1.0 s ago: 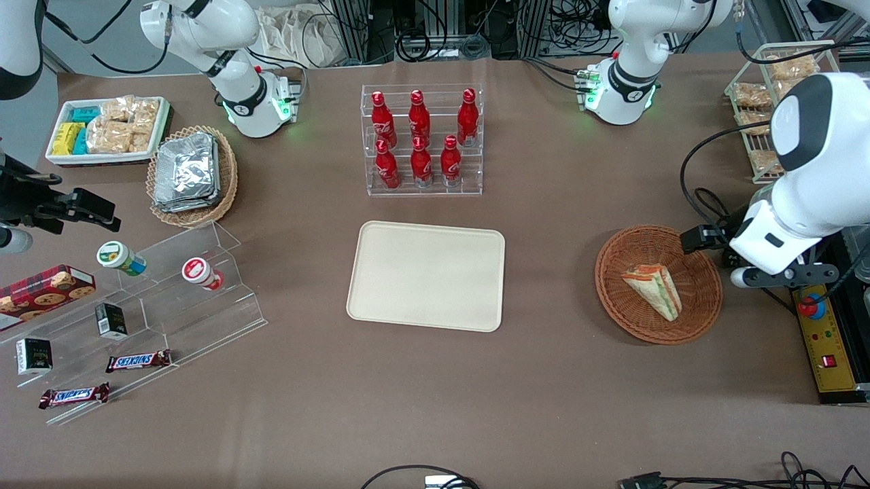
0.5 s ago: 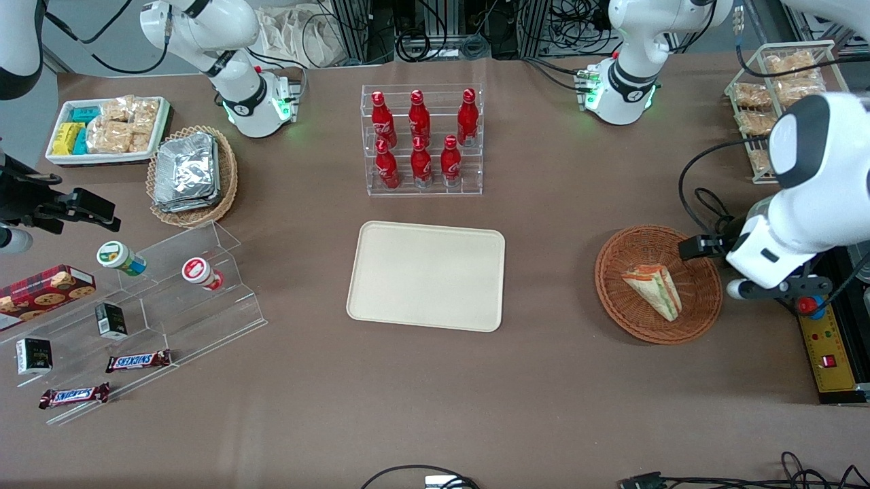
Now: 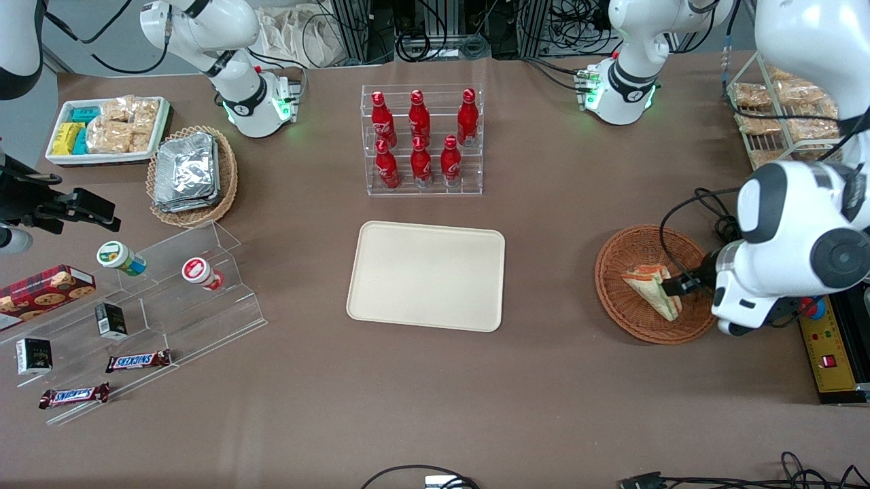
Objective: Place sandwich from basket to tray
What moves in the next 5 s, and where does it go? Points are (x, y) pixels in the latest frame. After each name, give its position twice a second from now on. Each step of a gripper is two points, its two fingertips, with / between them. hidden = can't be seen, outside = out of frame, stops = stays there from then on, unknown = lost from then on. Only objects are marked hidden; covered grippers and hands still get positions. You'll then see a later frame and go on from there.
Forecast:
wrapped triangular sandwich: (654, 289) (654, 289) (654, 289) (654, 289) (616, 290) (586, 291) hidden hidden hidden hidden (474, 280)
gripper: (668, 284)/(707, 265) (653, 296)/(681, 269) (645, 293)/(671, 267) (650, 286)/(661, 275) (652, 280)/(659, 275) (565, 277)/(572, 275) (512, 272)/(519, 272) (477, 267)/(483, 268) (477, 268)/(489, 270) (464, 270)/(501, 274) (506, 258)/(549, 258)

